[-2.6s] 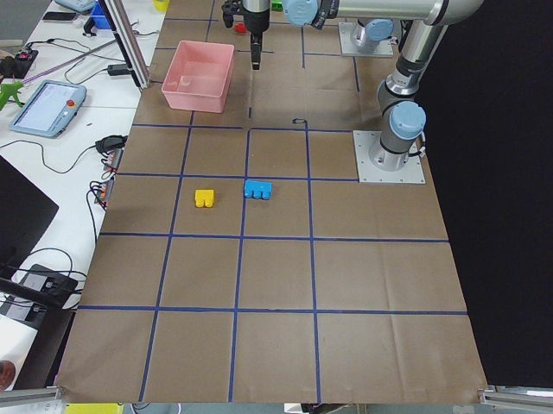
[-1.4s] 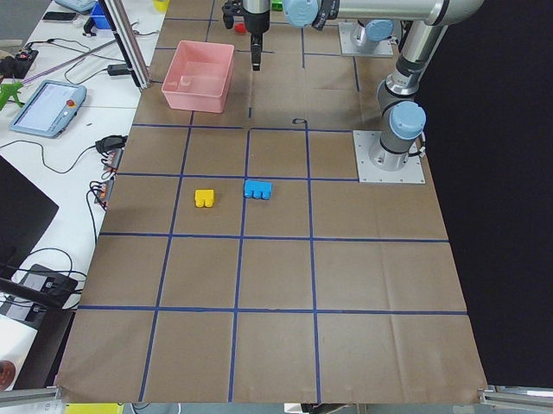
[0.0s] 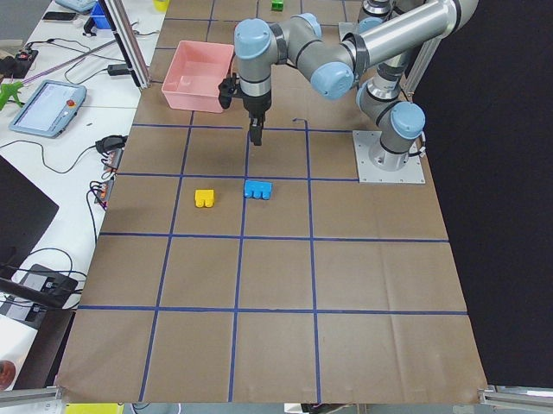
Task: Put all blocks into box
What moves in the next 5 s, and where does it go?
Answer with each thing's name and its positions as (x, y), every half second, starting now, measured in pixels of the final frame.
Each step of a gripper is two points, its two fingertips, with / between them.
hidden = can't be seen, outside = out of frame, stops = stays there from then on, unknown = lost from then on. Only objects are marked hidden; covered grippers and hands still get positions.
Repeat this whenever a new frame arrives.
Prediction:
blue block: (257, 190) (257, 190) (257, 190) (257, 190) (257, 190) (257, 190) (257, 190) (257, 187) (252, 182) (241, 169) (227, 148)
robot's left gripper: (258, 144)/(261, 122) (258, 173)/(263, 150) (256, 181)/(259, 160) (251, 187)/(255, 167) (247, 195)/(251, 174) (249, 197)/(253, 177) (252, 198)/(255, 178) (255, 197)/(258, 181) (253, 190)/(254, 186) (243, 177)/(243, 175) (227, 155)/(227, 153)
robot's right gripper: outside outside outside outside outside outside outside (276, 2)/outside (276, 5)/outside stops

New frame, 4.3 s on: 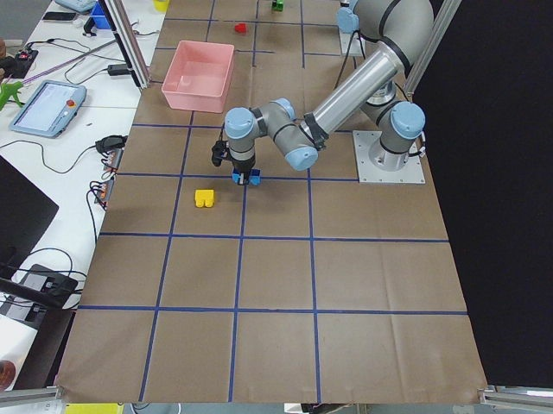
blue block: (246, 177) (232, 155) (223, 120) (218, 78) (215, 63) (215, 73) (214, 82) stops
green block: (276, 4) (276, 4) hidden hidden hidden hidden hidden hidden (211, 7) (201, 33) (207, 71)
robot's left gripper: (246, 181)/(246, 180) (236, 169)/(237, 167) (209, 112)/(210, 110) (213, 74)/(213, 72) (217, 63)/(217, 61) (214, 66)/(214, 63) (208, 68)/(208, 54) (199, 80)/(201, 63) (193, 113)/(198, 94) (195, 146)/(201, 125) (198, 178)/(205, 157)
robot's right gripper: (275, 6)/outside (277, 8)/outside (278, 8)/(279, 0) (278, 8)/(278, 2) outside outside outside outside (211, 12)/(208, 10) (202, 36)/(198, 35) (204, 39)/(199, 37)

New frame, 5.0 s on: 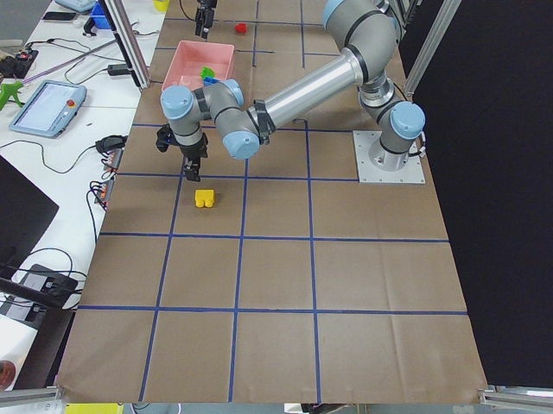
yellow block: (204, 198) (204, 198) (204, 198) (204, 198) (205, 198) (206, 198) (206, 187) (204, 163) (204, 135) (205, 104) (206, 73)
robot's left gripper: (198, 180)/(205, 158) (195, 203)/(201, 181) (200, 206)/(203, 184) (202, 209)/(205, 188) (202, 210)/(205, 189) (204, 206)/(206, 192) (205, 203)/(207, 189) (203, 180)/(205, 166) (197, 122)/(198, 110) (207, 82)/(205, 71) (206, 80)/(204, 70)
robot's right gripper: (204, 39)/(199, 37) (211, 30)/(206, 27) (231, 12)/(228, 3) (237, 5)/outside (241, 16)/(242, 5) (247, 27)/(249, 17) (247, 32)/(247, 21) (246, 33)/(246, 23) (247, 33)/(246, 24) (246, 32)/(246, 28) (241, 21)/(241, 16)

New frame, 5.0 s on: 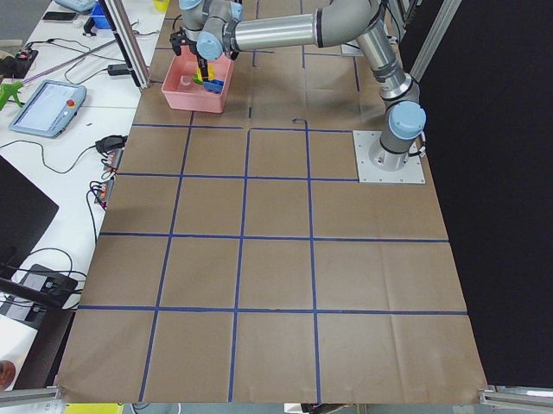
yellow block: (206, 72) (201, 86) (200, 91) stops
red block: hidden (220, 2) hidden hidden hidden (186, 86) stops
robot's left gripper: (206, 81)/(204, 70) (199, 88)/(196, 72) (203, 78)/(201, 61) (225, 78)/(228, 61) (242, 87)/(247, 70) (241, 84)/(247, 67) (248, 82)/(253, 66) (249, 85)/(255, 69) (247, 89)/(252, 72) (247, 88)/(251, 72) (260, 70)/(264, 54)
robot's right gripper: (241, 20)/(241, 16) (232, 4)/(233, 0) (225, 12)/(226, 9) (211, 34)/(211, 33) (206, 47)/(206, 45) (210, 44)/(211, 42) (230, 29)/(229, 23) (256, 2)/outside outside outside outside

